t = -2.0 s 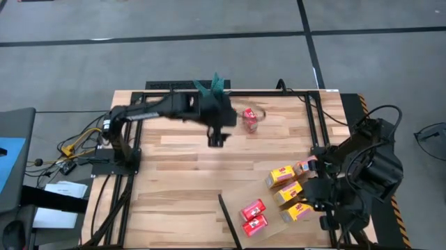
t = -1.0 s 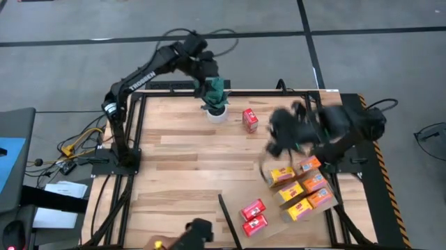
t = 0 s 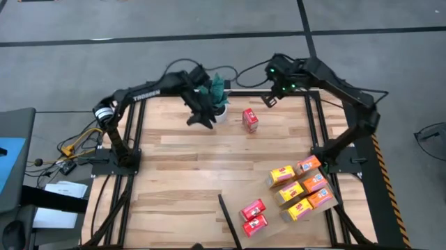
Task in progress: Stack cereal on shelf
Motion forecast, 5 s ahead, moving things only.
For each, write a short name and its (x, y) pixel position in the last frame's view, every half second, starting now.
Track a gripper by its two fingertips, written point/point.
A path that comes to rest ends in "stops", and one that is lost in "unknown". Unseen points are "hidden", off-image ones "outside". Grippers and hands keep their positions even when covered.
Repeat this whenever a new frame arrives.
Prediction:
robot's left gripper: (216, 121)/(213, 127) (225, 137)/(225, 137) (225, 140)/(225, 140) (234, 140)/(234, 140) (233, 135)/(233, 135) (233, 142)/(233, 142) (237, 141)/(237, 141) (236, 134)/(236, 134) (238, 131)/(238, 131) (243, 127)/(243, 127) (240, 121)/(240, 121)
robot's right gripper: (273, 93)/(273, 93) (265, 106)/(265, 106) (264, 104)/(265, 104) (266, 104)/(266, 104) (264, 105)/(264, 105) (262, 105)/(262, 105) (261, 109)/(261, 109) (258, 112)/(258, 112) (257, 113)/(257, 113) (255, 116)/(255, 116) (254, 117)/(254, 117)

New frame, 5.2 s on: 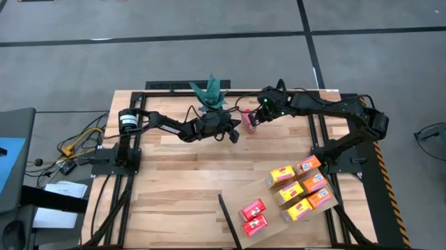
red cereal box: (248, 122) (249, 121) (246, 119) (246, 119) (245, 120) (245, 121) (242, 126) (238, 131) (233, 138) (231, 142) (231, 142)
robot's left gripper: (241, 121)/(241, 121) (241, 121)/(241, 121) (241, 121)/(241, 121) (240, 122)/(240, 122) (239, 121)/(239, 121) (239, 118)/(239, 118) (241, 128)/(241, 128) (234, 133)/(234, 133) (231, 143)/(231, 143) (227, 144)/(227, 144) (227, 146)/(227, 146)
robot's right gripper: (254, 117)/(254, 117) (256, 115)/(256, 115) (253, 121)/(253, 121) (249, 122)/(249, 122) (256, 114)/(256, 114) (247, 116)/(247, 116) (243, 123)/(243, 123) (239, 129)/(239, 129) (234, 135)/(234, 135) (231, 138)/(232, 137) (231, 138)/(232, 138)

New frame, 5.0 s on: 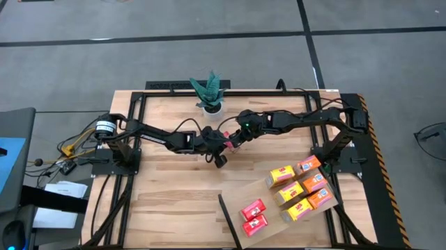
red cereal box: (231, 142) (230, 142) (230, 141) (231, 141) (231, 142) (232, 142) (232, 142) (230, 143) (228, 144) (228, 150) (231, 163)
robot's left gripper: (227, 146)/(227, 146) (225, 146)/(225, 147) (224, 153)/(226, 159) (219, 144)/(220, 156) (229, 128)/(226, 141) (233, 134)/(227, 145) (235, 133)/(230, 144) (232, 136)/(227, 146) (230, 136)/(227, 143) (224, 147)/(222, 153) (225, 159)/(226, 167)
robot's right gripper: (231, 138)/(232, 138) (232, 136)/(233, 135) (234, 134)/(235, 133) (247, 118)/(248, 117) (266, 106)/(267, 105) (269, 111)/(270, 110) (269, 111)/(270, 110) (269, 112)/(271, 111) (269, 112)/(271, 111) (271, 113)/(273, 112) (275, 114)/(276, 113)

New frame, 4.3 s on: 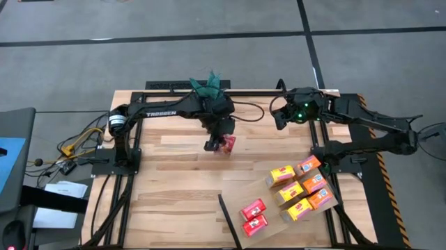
red cereal box: (227, 144) (230, 158) (233, 171) (236, 185) (235, 188) (237, 193) (237, 194) (237, 197) stops
robot's left gripper: (226, 140)/(225, 145) (220, 157)/(219, 164) (230, 166)/(233, 173) (236, 181)/(238, 189) (233, 183)/(235, 189) (239, 189)/(240, 195) (237, 191)/(239, 197) (237, 191)/(239, 201) (238, 189)/(240, 203) (239, 186)/(242, 200) (213, 192)/(215, 197)
robot's right gripper: (270, 112)/(271, 111) (274, 114)/(276, 113) (276, 116)/(277, 114) (276, 116)/(277, 114) (276, 116)/(277, 114) (276, 116)/(277, 114) (277, 117)/(278, 115) (276, 117)/(278, 116) (274, 118)/(275, 117) (276, 114)/(277, 113) (282, 143)/(282, 143)

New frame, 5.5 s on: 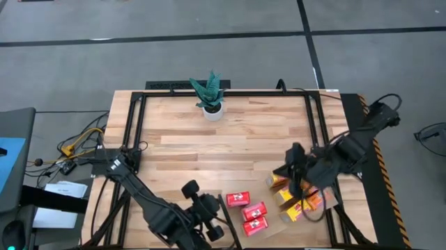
red cereal box: (238, 199) (238, 199) (238, 199) (240, 198) (245, 197) stops
robot's left gripper: (221, 200)/(221, 201) (224, 205)/(224, 205) (226, 208)/(226, 208) (226, 203)/(226, 203) (234, 199)/(234, 199) (235, 202)/(235, 202) (236, 206)/(236, 206) (236, 212)/(236, 212) (238, 228)/(238, 228) (245, 227)/(245, 227) (245, 226)/(245, 226)
robot's right gripper: (273, 175)/(273, 175) (272, 183)/(272, 183) (276, 195)/(276, 195) (277, 195)/(277, 195) (276, 197)/(276, 197) (273, 200)/(273, 199) (268, 203)/(268, 203) (266, 206)/(266, 206) (265, 205)/(265, 204) (265, 204)/(265, 204) (271, 196)/(271, 196)

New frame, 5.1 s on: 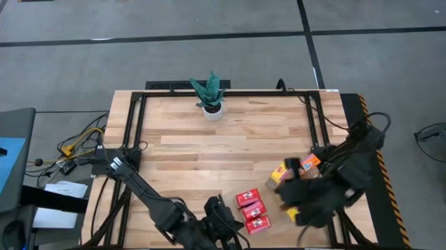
robot's left gripper: (245, 225)/(245, 225) (233, 213)/(233, 213) (223, 182)/(223, 182) (221, 181)/(221, 181) (220, 184)/(220, 184) (220, 185)/(220, 185) (247, 189)/(247, 189) (278, 147)/(278, 147) (290, 157)/(290, 157) (287, 157)/(287, 157) (288, 169)/(288, 169)
robot's right gripper: (277, 192)/(277, 191) (321, 120)/(321, 120) (312, 120)/(312, 120) (305, 137)/(305, 137) (304, 153)/(304, 153) (306, 161)/(306, 161) (310, 158)/(310, 157) (310, 158)/(310, 157) (312, 155)/(312, 155) stops

